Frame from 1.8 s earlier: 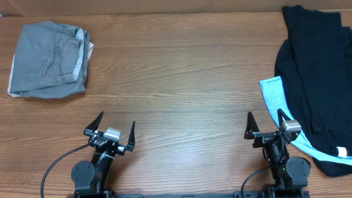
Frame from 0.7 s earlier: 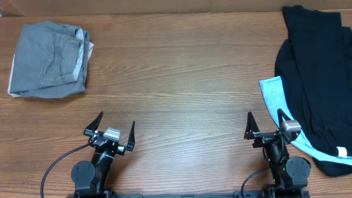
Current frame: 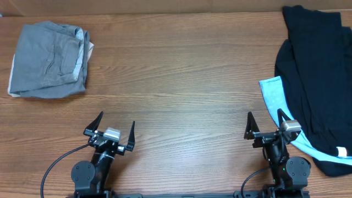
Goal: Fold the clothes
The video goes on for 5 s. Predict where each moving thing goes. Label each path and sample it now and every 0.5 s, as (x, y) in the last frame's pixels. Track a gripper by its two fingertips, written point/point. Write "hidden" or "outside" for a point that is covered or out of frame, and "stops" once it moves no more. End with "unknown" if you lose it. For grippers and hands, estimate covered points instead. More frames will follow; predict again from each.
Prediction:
robot's left gripper: (103, 113)/(133, 121) (103, 113)/(133, 121) (103, 113)/(133, 121) (103, 113)/(133, 121) (100, 113)/(130, 120) (101, 112)/(131, 121) (103, 113)/(132, 120) (100, 110)/(130, 117) (99, 86)/(129, 93) (95, 59)/(125, 65) (100, 60)/(128, 63)
robot's right gripper: (249, 114)/(278, 110) (249, 114)/(278, 110) (249, 114)/(278, 110) (249, 114)/(278, 110) (249, 114)/(278, 110) (249, 114)/(278, 110) (249, 114)/(277, 111) (252, 114)/(281, 110) (256, 108)/(287, 105) (260, 86)/(292, 86) (250, 76)/(278, 78)

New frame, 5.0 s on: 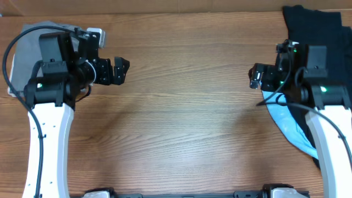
black T-shirt: (319, 79) (319, 79) (319, 79) (319, 79) (319, 79) (319, 79) (319, 79) (319, 79) (316, 75) (308, 69) (272, 69)
robot's left gripper: (100, 60)/(128, 63) (109, 55)/(137, 58) (137, 44)/(164, 51) (137, 43)/(164, 51) (138, 45)/(164, 52) (139, 48)/(165, 54) (139, 49)/(165, 55) (139, 49)/(165, 55) (139, 48)/(164, 54) (133, 38)/(159, 44) (112, 30)/(141, 34)
robot's right gripper: (250, 76)/(278, 78) (255, 78)/(282, 84) (299, 83)/(323, 100) (310, 84)/(335, 101) (339, 90)/outside (344, 99)/outside (345, 100)/outside (350, 111)/outside outside (309, 71)/(309, 71) (234, 67)/(234, 67)

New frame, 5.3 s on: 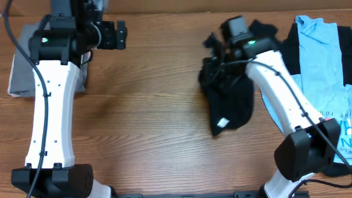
black T-shirt: (234, 81) (198, 99) (202, 96) (202, 96) (202, 96) (202, 96) (202, 95) (202, 94) (202, 91) stops
robot's left gripper: (93, 30)/(124, 31) (82, 30)/(114, 30) (108, 41)/(138, 44) (144, 75)/(162, 81) (190, 82)/(201, 100) (190, 93)/(198, 109) (192, 99)/(192, 100) (186, 92)/(186, 92) (177, 43)/(178, 43) (171, 46)/(171, 46) (171, 46)/(171, 46)
robot's right gripper: (198, 81)/(198, 81) (170, 85)/(190, 80) (235, 58)/(259, 65) (242, 67)/(265, 74) (242, 66)/(265, 74) (244, 66)/(267, 74) (244, 66)/(266, 74) (245, 66)/(266, 74) (246, 62)/(266, 69) (241, 64)/(258, 72) (243, 76)/(259, 85)

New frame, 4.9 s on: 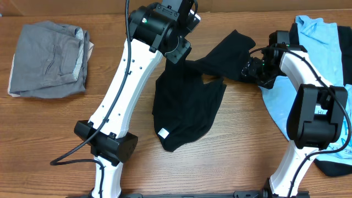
black T-shirt: (200, 90) (200, 90) (199, 81) (198, 72) (193, 54) (181, 48) (166, 50) (148, 114) (159, 122) (170, 104) (177, 99)
robot's left gripper: (171, 46)/(171, 46) (172, 45)/(172, 45) (172, 45)/(172, 45) (153, 26)/(153, 26) outside outside outside outside (19, 35)/(19, 35) (95, 34)/(95, 34) (114, 16)/(114, 16)
robot's right gripper: (241, 75)/(258, 83) (244, 74)/(261, 82) (247, 80)/(248, 80) (277, 47)/(277, 47) (307, 27)/(307, 27) (318, 27)/(319, 27) (327, 47)/(327, 47) (344, 98)/(344, 98) (292, 86)/(292, 86) (259, 74)/(259, 74) (246, 44)/(248, 44)

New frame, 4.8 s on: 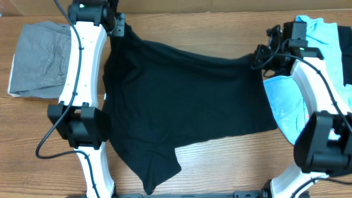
black T-shirt: (177, 100) (177, 97) (177, 94) (177, 94) (177, 94) (177, 94) (178, 92) stops
robot's left gripper: (110, 27)/(110, 27) (105, 5)/(131, 6) (102, 13)/(130, 13) (98, 12)/(128, 12) (98, 12)/(128, 13) (99, 13)/(128, 14) (99, 13)/(128, 14) (99, 13)/(129, 14) (92, 4)/(127, 6) (112, 41)/(146, 47) (121, 68)/(155, 73)
robot's right gripper: (251, 59)/(251, 59) (235, 30)/(256, 35) (226, 50)/(247, 54) (223, 63)/(236, 66) (227, 62)/(236, 64) (232, 59)/(232, 59) (236, 17)/(236, 17) (238, 2)/(258, 11) (266, 24)/(291, 39) (264, 50)/(289, 68) (276, 85)/(306, 102)

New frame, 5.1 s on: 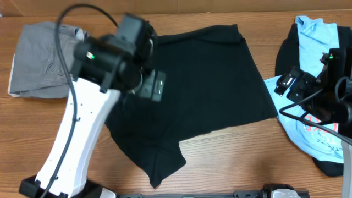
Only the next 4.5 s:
black T-shirt: (178, 91) (178, 91) (178, 91) (173, 92) (166, 93) stops
robot's left gripper: (123, 84)/(157, 90) (122, 111)/(152, 109) (114, 122)/(139, 117) (103, 127)/(128, 119) (88, 113)/(113, 106) (80, 105)/(110, 97) (95, 121)/(126, 113) (117, 164)/(144, 154) (124, 184)/(145, 173) (137, 182)/(137, 182)
robot's right gripper: (278, 85)/(309, 102) (263, 84)/(292, 96) (260, 83)/(288, 95) (260, 83)/(288, 95) (256, 83)/(284, 95) (261, 88)/(290, 101) (264, 106)/(293, 121) (254, 104)/(281, 118) (252, 104)/(277, 118) (252, 103)/(277, 117)

